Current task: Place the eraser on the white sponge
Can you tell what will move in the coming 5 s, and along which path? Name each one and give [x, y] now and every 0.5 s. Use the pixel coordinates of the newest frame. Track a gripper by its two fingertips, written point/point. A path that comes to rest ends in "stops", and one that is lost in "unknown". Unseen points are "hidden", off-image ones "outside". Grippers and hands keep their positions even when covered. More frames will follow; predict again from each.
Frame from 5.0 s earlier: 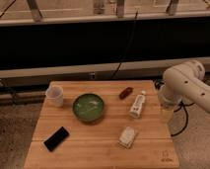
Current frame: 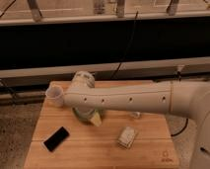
robot's right gripper: [98, 126]/[80, 110] [94, 128]/[74, 113] [89, 126]/[68, 114] [85, 126]/[63, 115] [82, 125]/[59, 116] [80, 125]/[56, 119] [78, 127]/[54, 123] [76, 130]/[51, 128] [74, 133]/[49, 132] [72, 135]/[47, 135] [72, 137]/[48, 136]

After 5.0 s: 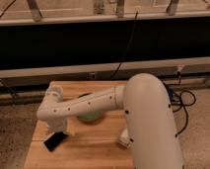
black rectangular eraser: [56, 139] [57, 139] [57, 139] [58, 140] [59, 140] [59, 140] [60, 140] [60, 140] stops
robot's right gripper: [72, 137]/[48, 136] [72, 139]/[48, 139] [71, 141]/[47, 142] [71, 142]/[48, 143] [69, 143]/[50, 144] [67, 144]/[52, 145] [61, 144]/[59, 144] [62, 144]/[58, 144] [64, 144]/[55, 145] [69, 144]/[50, 145] [71, 143]/[48, 145]

